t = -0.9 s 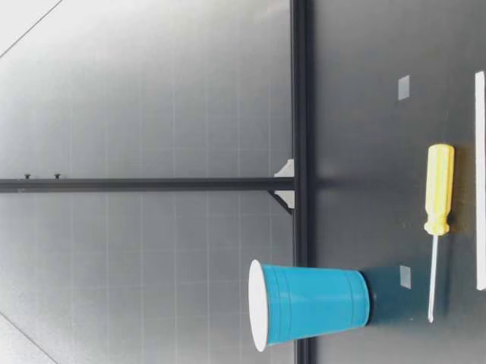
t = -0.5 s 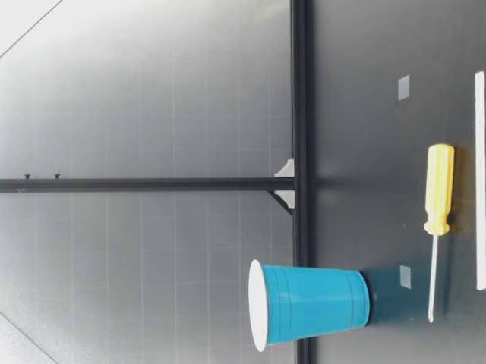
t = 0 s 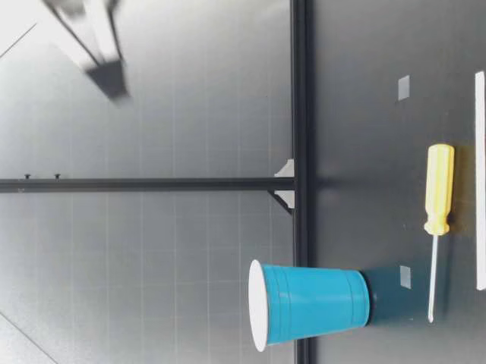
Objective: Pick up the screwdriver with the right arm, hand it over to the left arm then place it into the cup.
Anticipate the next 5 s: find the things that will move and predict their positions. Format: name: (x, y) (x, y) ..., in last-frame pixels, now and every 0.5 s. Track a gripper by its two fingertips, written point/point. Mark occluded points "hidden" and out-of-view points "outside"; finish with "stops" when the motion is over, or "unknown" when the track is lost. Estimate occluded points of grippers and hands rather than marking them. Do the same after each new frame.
yellow-handled screwdriver: (437, 216) (437, 216) (437, 216) (437, 216) (435, 215) (433, 215) (243, 209) (175, 229) (149, 271) (144, 278) (148, 280)
right gripper: (120, 102)/(126, 98) (270, 168)/(269, 165) (403, 225)/(394, 222) (438, 228)/(424, 225) (444, 224)/(432, 221) (449, 220)/(440, 218) (240, 220)/(245, 215) (176, 240)/(180, 234) (151, 282)/(155, 275) (147, 289)/(151, 281) (141, 279)/(147, 272)
left gripper: outside outside outside outside outside outside outside (81, 337)/(102, 320) (67, 307)/(87, 298) (69, 300)/(77, 297) (74, 301)/(82, 298)

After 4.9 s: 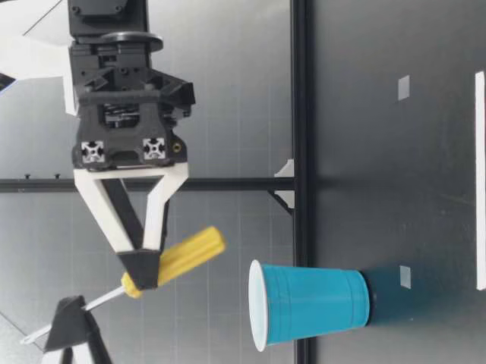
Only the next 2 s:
yellow-handled screwdriver: (144, 278) (164, 292) (184, 306) (217, 324) (258, 343)
right gripper: (147, 289)/(151, 281) (120, 241)/(130, 235) (93, 193)/(110, 189) (77, 165)/(97, 161) (77, 165)/(98, 161)
left gripper: (68, 300)/(77, 297) (99, 305)/(106, 303) (130, 311)/(135, 309) (149, 308)/(153, 306) (152, 295)/(156, 294)

